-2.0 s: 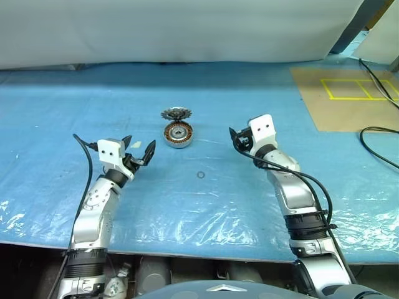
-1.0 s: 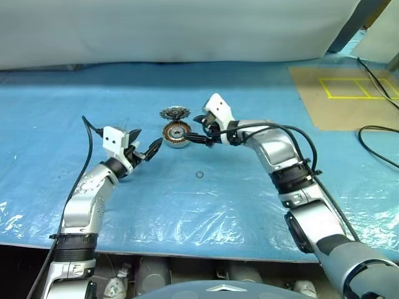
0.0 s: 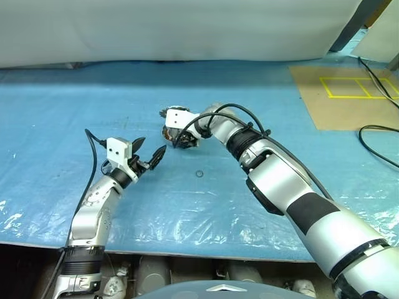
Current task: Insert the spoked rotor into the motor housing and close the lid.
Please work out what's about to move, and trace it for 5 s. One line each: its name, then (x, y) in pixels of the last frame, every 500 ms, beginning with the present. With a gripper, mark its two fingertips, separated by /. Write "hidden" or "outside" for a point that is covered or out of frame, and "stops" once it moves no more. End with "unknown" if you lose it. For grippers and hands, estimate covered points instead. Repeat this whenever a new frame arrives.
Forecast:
motor housing with copper coils and lid: (177, 128) (175, 128) (175, 128) (175, 128) (174, 135) (170, 156) (170, 163) (173, 164) (176, 162) (178, 161) (177, 159)
left gripper: (145, 137)/(166, 145) (149, 138)/(170, 146) (151, 139)/(171, 148) (152, 140)/(172, 149) (152, 140)/(172, 150) (150, 139)/(168, 152) (151, 140)/(168, 153) (154, 137)/(170, 151) (159, 141)/(174, 156) (164, 150)/(180, 166) (142, 146)/(158, 162)
right gripper: (174, 145)/(173, 128) (173, 145)/(171, 127) (173, 146)/(171, 129) (173, 147)/(171, 131) (172, 151)/(170, 137) (169, 172)/(165, 157) (168, 178)/(163, 162) (173, 172)/(159, 153) (183, 168)/(178, 150) (201, 173)/(209, 156) (203, 173)/(212, 156)

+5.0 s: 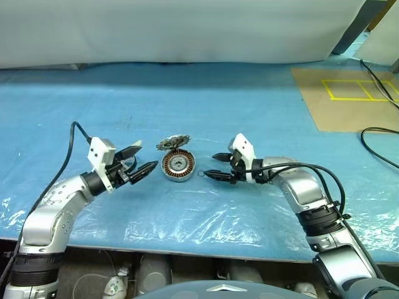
small metal ring: (200, 174) (200, 174) (200, 174) (200, 174) (200, 174) (200, 174) (200, 174) (201, 172) (203, 165) (205, 159) (178, 160)
left gripper: (142, 146)/(158, 162) (163, 157)/(178, 175) (179, 142)/(192, 159) (180, 131)/(195, 146) (178, 132)/(192, 146) (185, 149)/(197, 169) (175, 159)/(187, 179) (169, 162)/(182, 183) (167, 163)/(181, 184) (165, 164)/(180, 184) (160, 164)/(175, 183)
right gripper: (203, 173)/(212, 156) (204, 172)/(214, 157) (205, 176)/(214, 162) (204, 176)/(214, 162) (205, 176)/(215, 162) (207, 176)/(216, 161) (201, 180)/(208, 163) (197, 179)/(203, 162) (200, 170)/(204, 159) (203, 162)/(206, 155) (178, 164)/(179, 156)

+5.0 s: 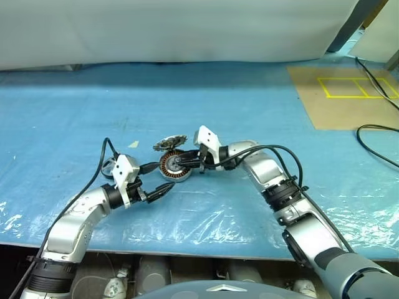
right gripper: (178, 164)/(179, 156) (173, 167)/(174, 159) (173, 166)/(175, 158) (174, 165)/(175, 158) (176, 164)/(177, 157) (174, 166)/(176, 157) (175, 169)/(176, 155) (173, 159)/(175, 149) (172, 162)/(173, 159) stops

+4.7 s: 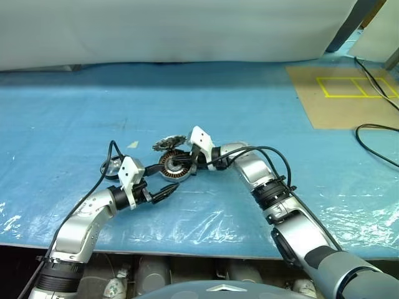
left gripper: (164, 165)/(180, 183) (165, 165)/(180, 183) (166, 164)/(181, 182) (167, 164)/(182, 182) (168, 164)/(182, 182) (168, 164)/(182, 182) (168, 164)/(183, 181) (167, 163)/(182, 180) (155, 159)/(171, 176) (152, 161)/(166, 178) (155, 163)/(168, 180)
right gripper: (172, 161)/(173, 158) (172, 160)/(172, 157) (171, 159)/(172, 156) (169, 156)/(170, 153) (167, 156)/(168, 152) (167, 153)/(167, 150) (166, 149)/(167, 147) (165, 159)/(166, 156) (165, 153)/(165, 150) (165, 159)/(165, 156) (165, 155)/(166, 152)

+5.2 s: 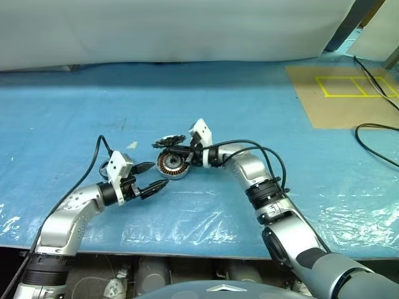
spoked rotor: (115, 167) (115, 167) (115, 167) (116, 167) (120, 164) (120, 161) (124, 162) (126, 168) (123, 166) (127, 164) (127, 167)
left gripper: (155, 163)/(169, 180) (156, 163)/(170, 180) (148, 157)/(162, 173) (124, 145)/(138, 162) (118, 145)/(124, 165) (121, 151)/(123, 170) (118, 147)/(121, 166) (127, 151)/(128, 161) (125, 146)/(126, 156) (128, 154)/(127, 164) (130, 156)/(128, 168)
right gripper: (166, 150)/(166, 148) (163, 162)/(164, 159) (174, 152)/(175, 149) (198, 154)/(199, 151) (219, 167)/(219, 164) (219, 165)/(219, 162) stops

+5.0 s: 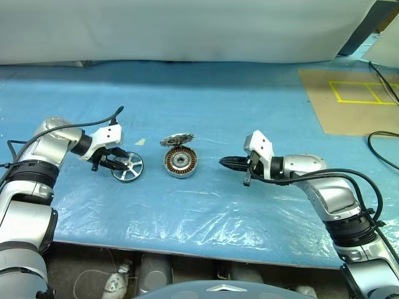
spoked rotor: (127, 167) (126, 171) (130, 175) (134, 180) (142, 180) (170, 162) (177, 158) (177, 157) (180, 159) stops
left gripper: (130, 156)/(128, 168) (128, 161)/(127, 173) (132, 167)/(130, 177) (135, 174)/(133, 181) (141, 175)/(140, 181) (166, 156)/(166, 165) (173, 151)/(173, 160) (173, 150)/(174, 158) (167, 149)/(167, 165) (163, 152)/(164, 170) (159, 147)/(166, 161)
right gripper: (219, 163)/(219, 160) (218, 164)/(218, 161) (218, 163)/(218, 161) (218, 163)/(218, 160) (218, 162)/(219, 160) (221, 162)/(222, 160) (222, 164)/(223, 162) (223, 165)/(224, 162) (223, 164)/(224, 161) (219, 154)/(220, 152) (192, 154)/(193, 152)

